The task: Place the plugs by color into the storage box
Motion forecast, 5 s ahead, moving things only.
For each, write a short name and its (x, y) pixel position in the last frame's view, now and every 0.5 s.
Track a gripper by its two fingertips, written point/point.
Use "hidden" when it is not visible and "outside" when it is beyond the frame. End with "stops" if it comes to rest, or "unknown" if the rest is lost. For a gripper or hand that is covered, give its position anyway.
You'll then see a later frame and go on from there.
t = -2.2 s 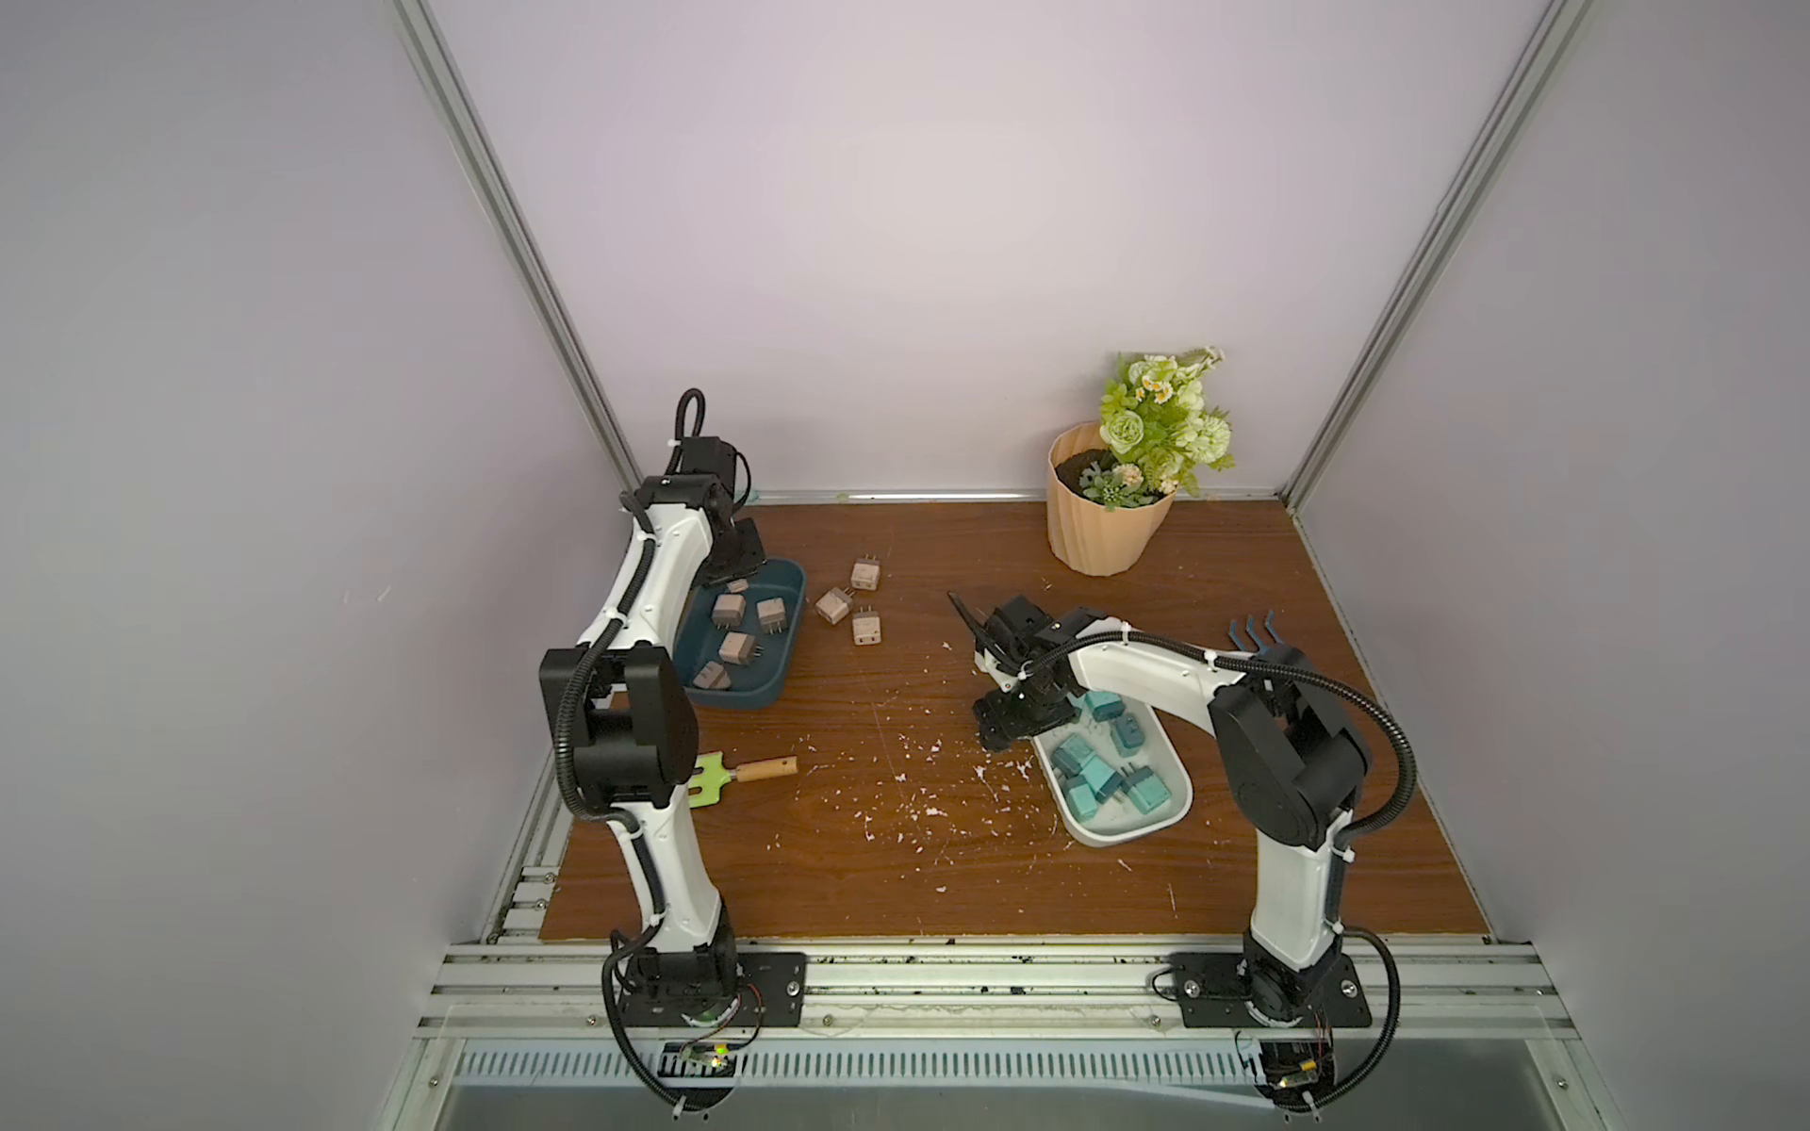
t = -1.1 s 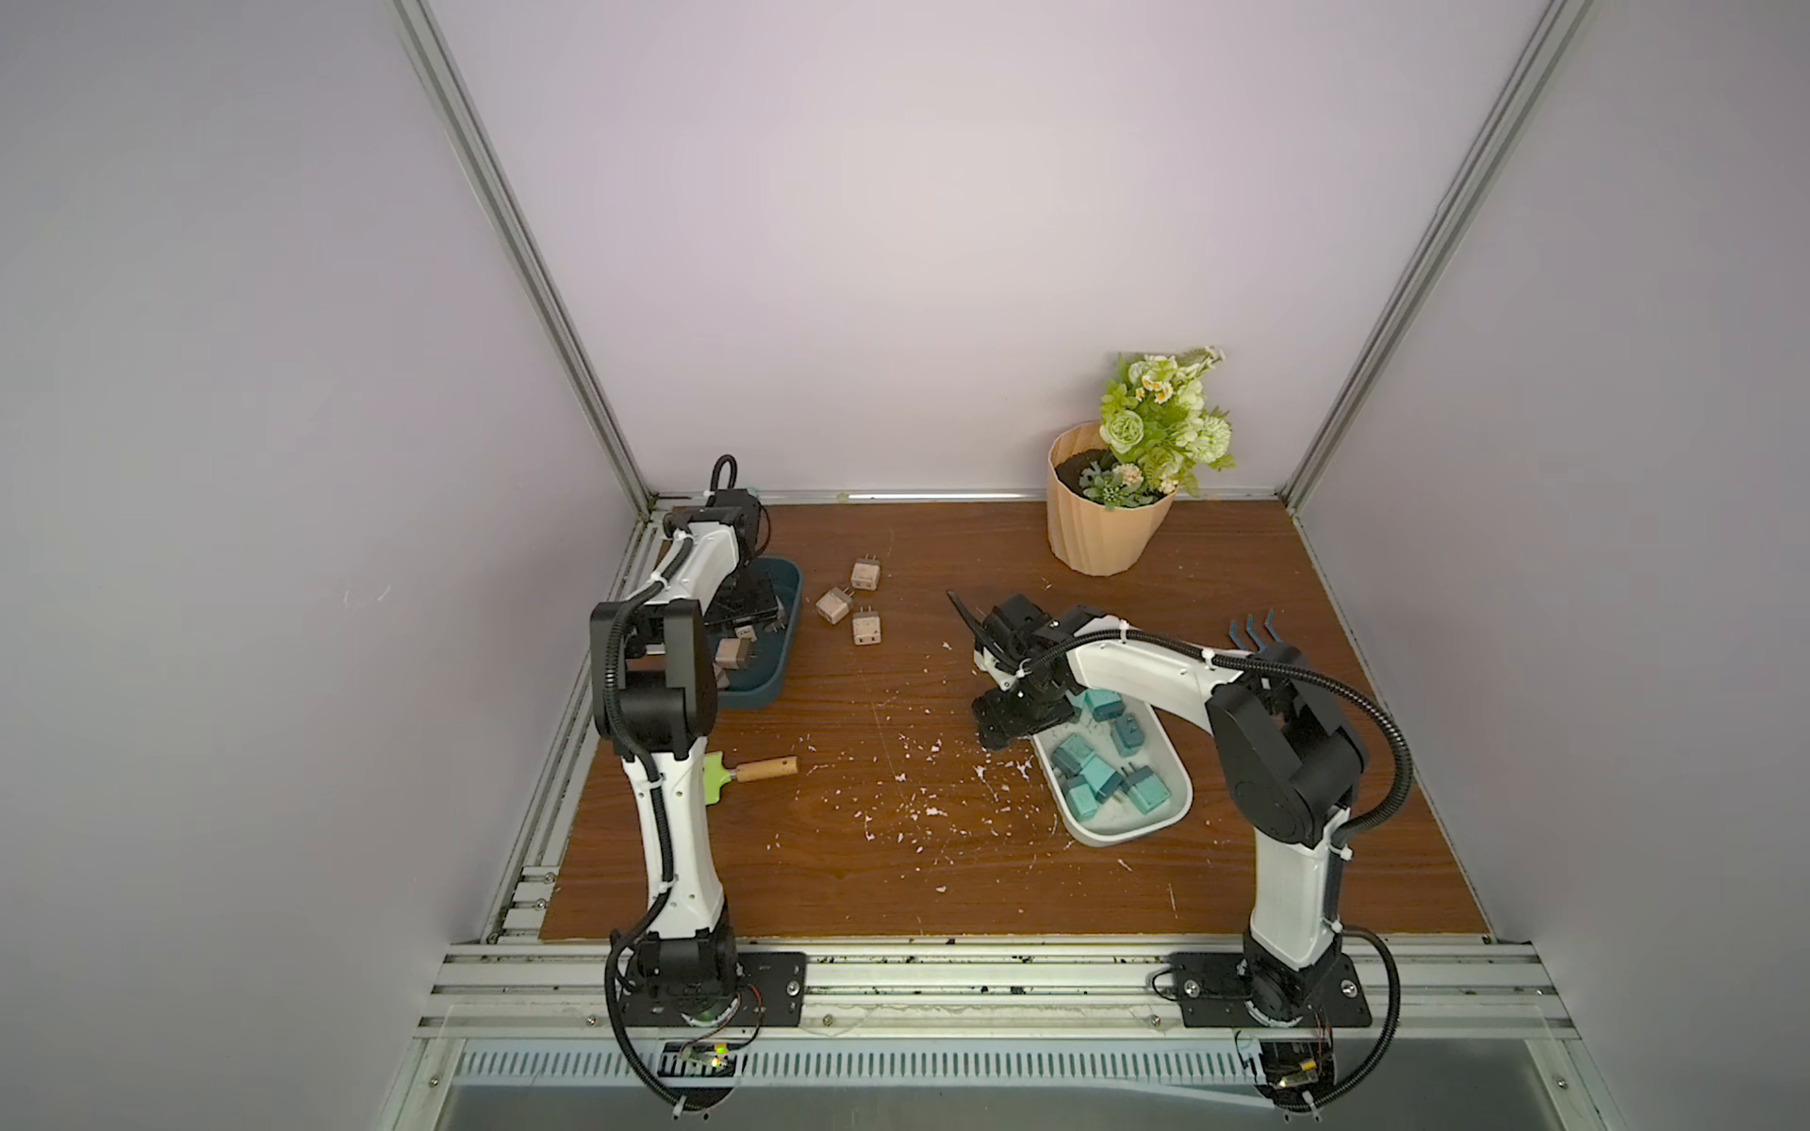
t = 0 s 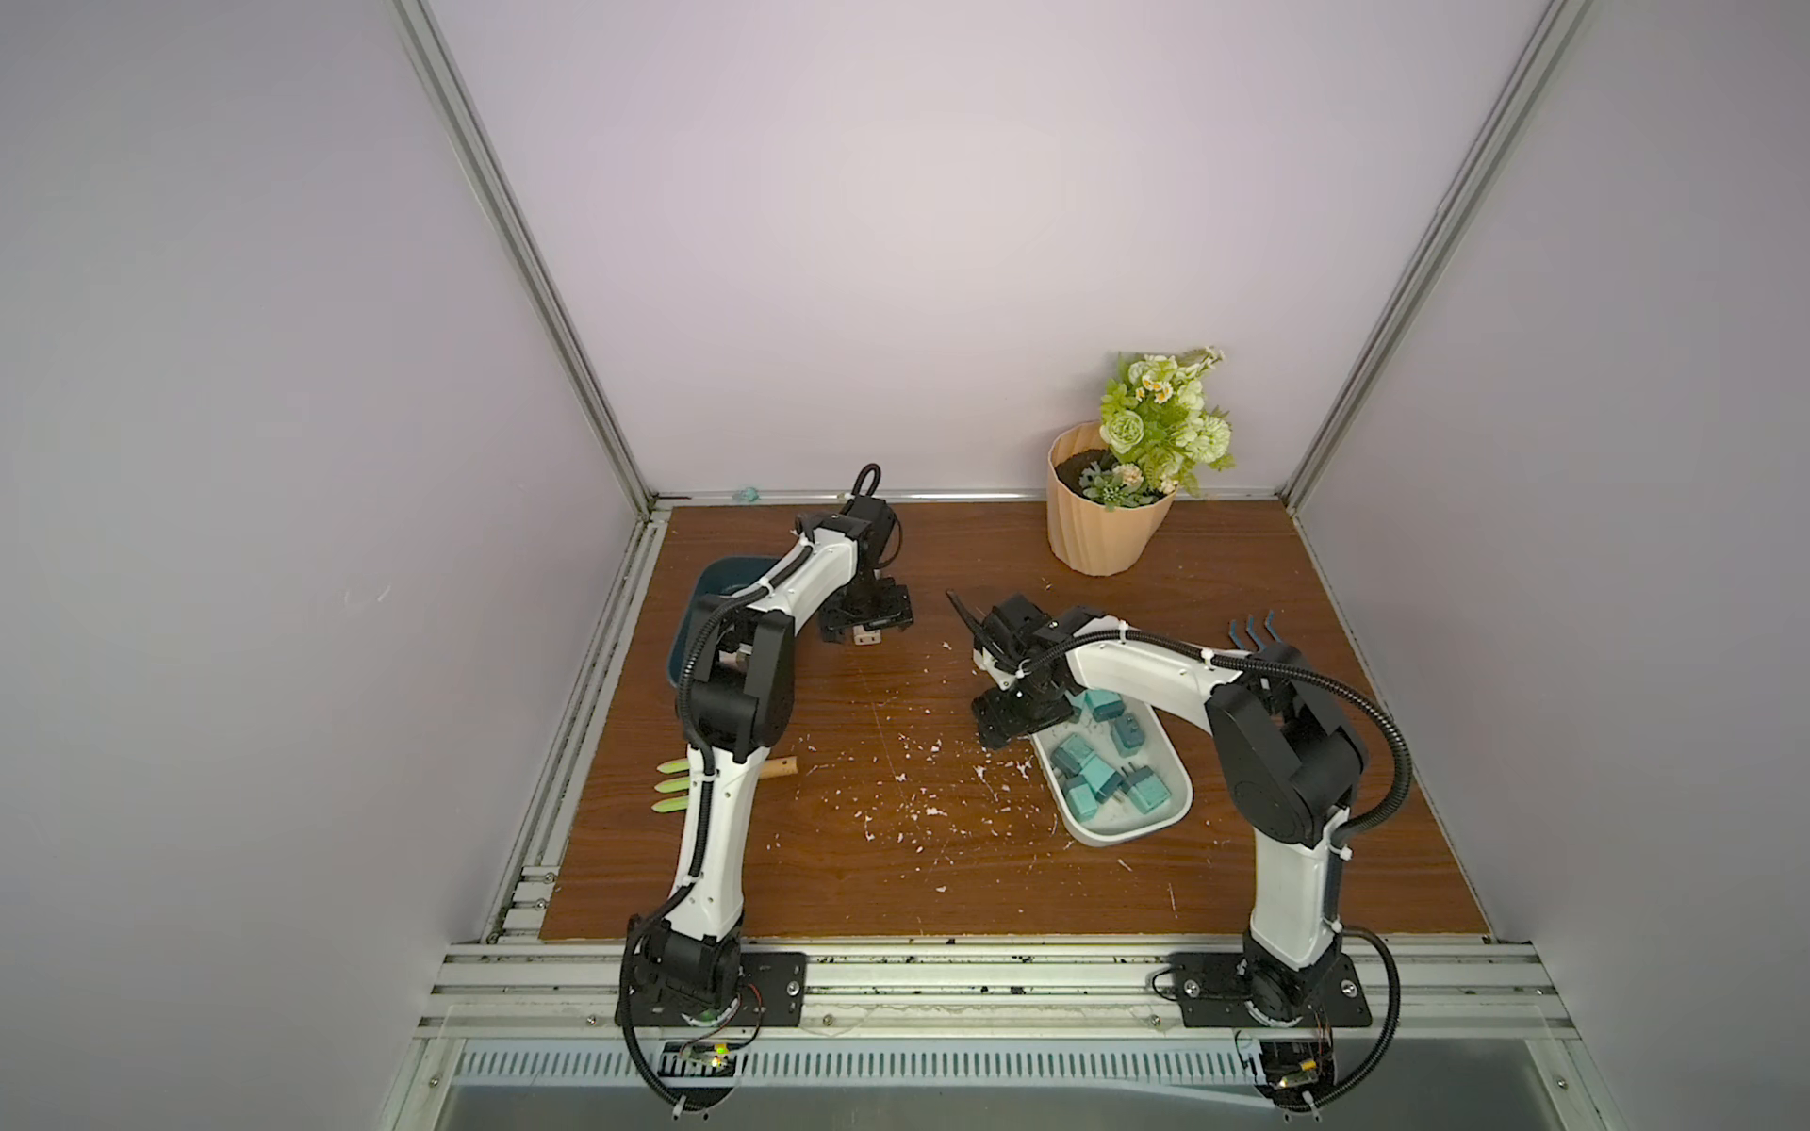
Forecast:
pink plug: (865, 628) (870, 627) (865, 625) hidden (699, 625) (701, 639) hidden hidden hidden hidden hidden
robot's left gripper: (852, 637)/(902, 623) (862, 633)/(888, 626) (850, 612)/(875, 605) (731, 587)/(757, 574) (688, 635)/(715, 624) (689, 649)/(718, 638) (677, 639)/(723, 621) (777, 551)/(837, 537) (813, 591)/(869, 583) (838, 601)/(891, 597) (844, 613)/(872, 611)

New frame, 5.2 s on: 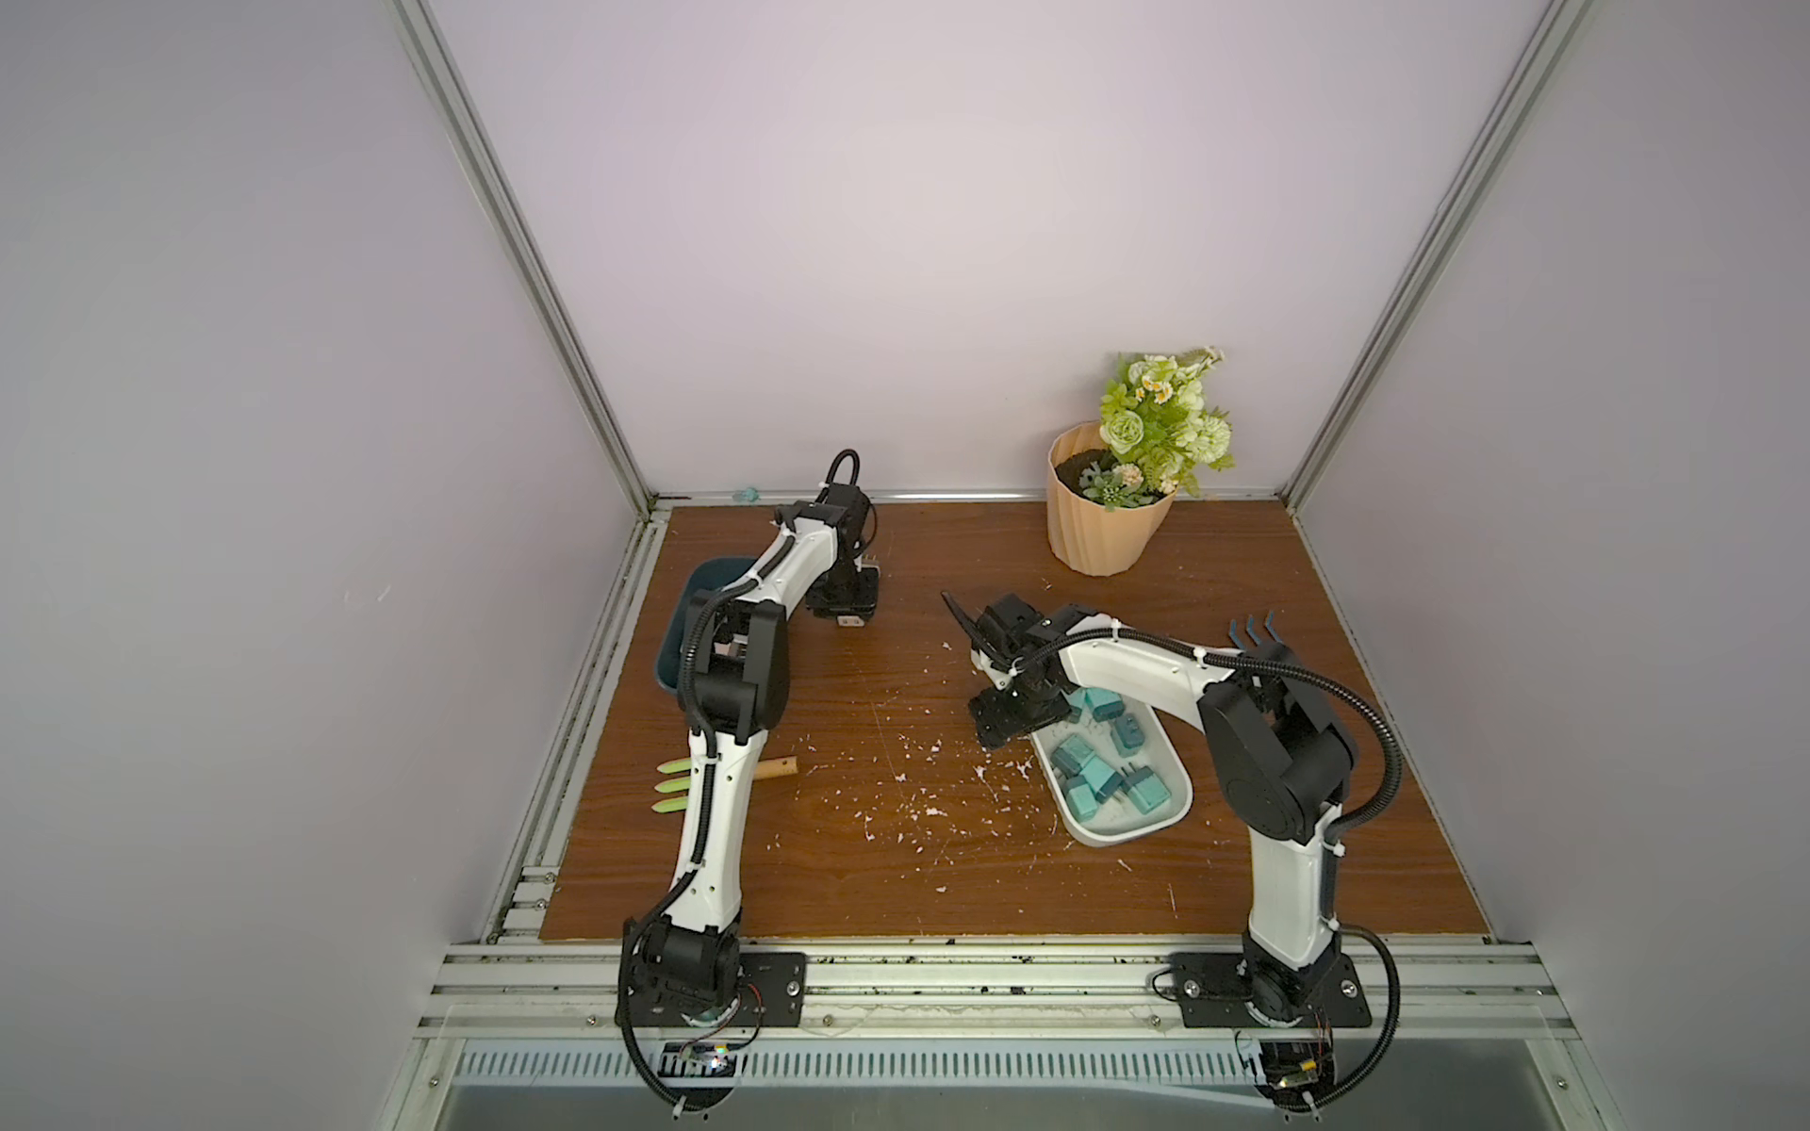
pink plug: (849, 614) (801, 571) (726, 602) (718, 605) hidden (713, 605) (713, 605) (712, 605) (710, 605) hidden hidden
pink plug: (865, 574) (865, 574) (865, 574) (865, 574) (865, 574) hidden (867, 574) (869, 573) (865, 571) hidden (758, 614)
robot's left gripper: (843, 613)/(868, 611) (799, 571)/(827, 566) (717, 599)/(747, 592) (736, 571)/(780, 560) (862, 572)/(911, 565) (856, 576)/(902, 571) (855, 562)/(898, 557) (863, 565)/(888, 562) (847, 553)/(871, 548) (744, 546)/(771, 539) (743, 605)/(771, 599)

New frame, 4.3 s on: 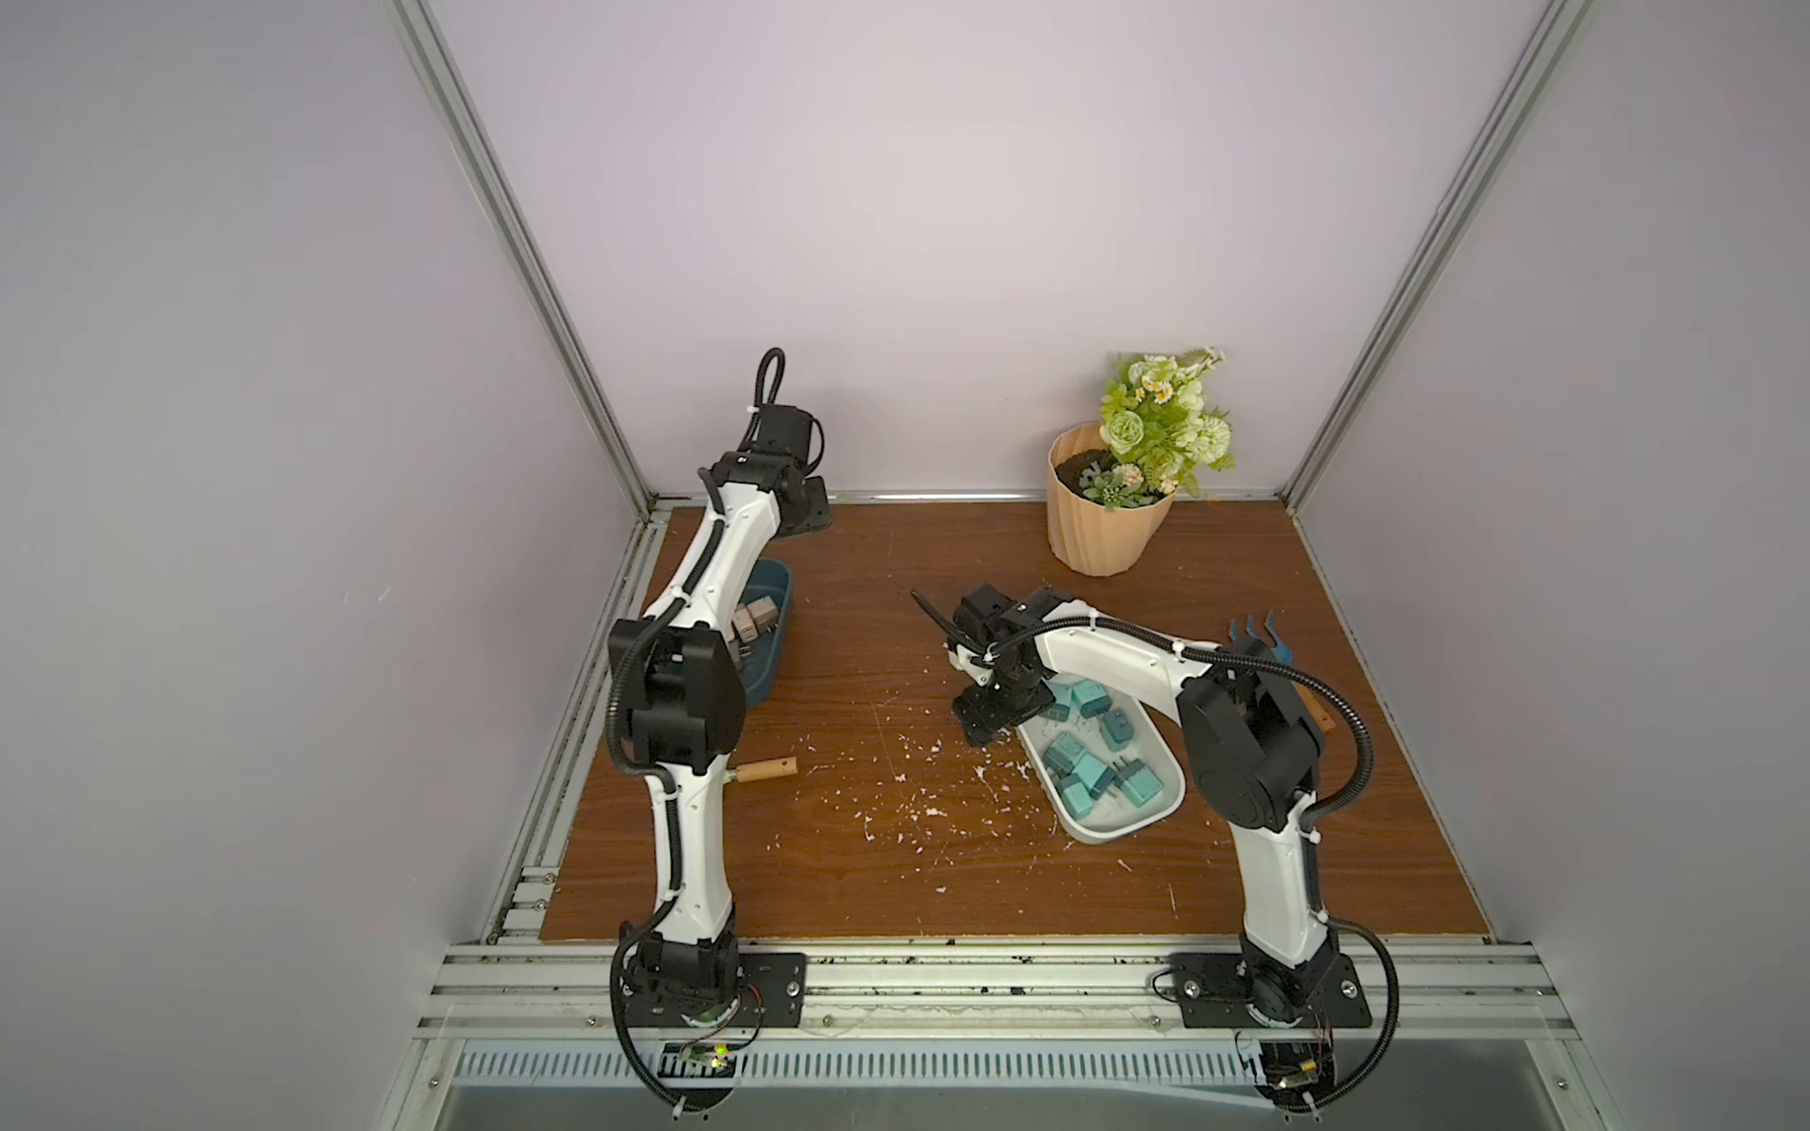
robot's left gripper: (780, 519)/(807, 512) (738, 588)/(767, 582) (742, 617)/(773, 610) (731, 600)/(784, 584) (686, 584)/(756, 558) (647, 656)/(717, 619) (643, 740)/(710, 696) (652, 735)/(719, 699) (694, 680)/(762, 667) (699, 664)/(766, 652) (698, 661)/(765, 649)
robot's right gripper: (967, 738)/(1008, 714) (963, 737)/(1004, 714) (967, 744)/(1007, 720) (961, 731)/(1001, 707) (989, 655)/(1035, 637) (1128, 642)/(1182, 642) (1163, 695)/(1225, 701) (1210, 705)/(1279, 725) (1198, 638)/(1265, 652) (1196, 639)/(1265, 651) (1186, 655)/(1256, 660)

